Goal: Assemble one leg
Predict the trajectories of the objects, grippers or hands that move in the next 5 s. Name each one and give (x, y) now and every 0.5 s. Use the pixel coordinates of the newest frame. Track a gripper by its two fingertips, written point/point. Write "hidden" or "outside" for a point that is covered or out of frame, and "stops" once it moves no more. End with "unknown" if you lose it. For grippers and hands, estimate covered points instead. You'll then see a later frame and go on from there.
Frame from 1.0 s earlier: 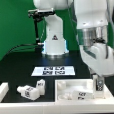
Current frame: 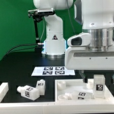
gripper: (88, 82)/(110, 83) (94, 82)/(103, 83) (97, 82)/(102, 85) (100, 82)/(103, 85) (88, 82)/(107, 85) (88, 83)/(110, 84) (94, 83)/(107, 84) (97, 82)/(104, 85) (100, 82)/(101, 86) (98, 80)/(104, 87) (92, 81)/(110, 86)

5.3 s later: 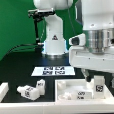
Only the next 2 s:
gripper: (90, 82)/(110, 85) (94, 83)/(106, 84) (95, 82)/(102, 85) (99, 82)/(100, 86) (99, 82)/(99, 86)

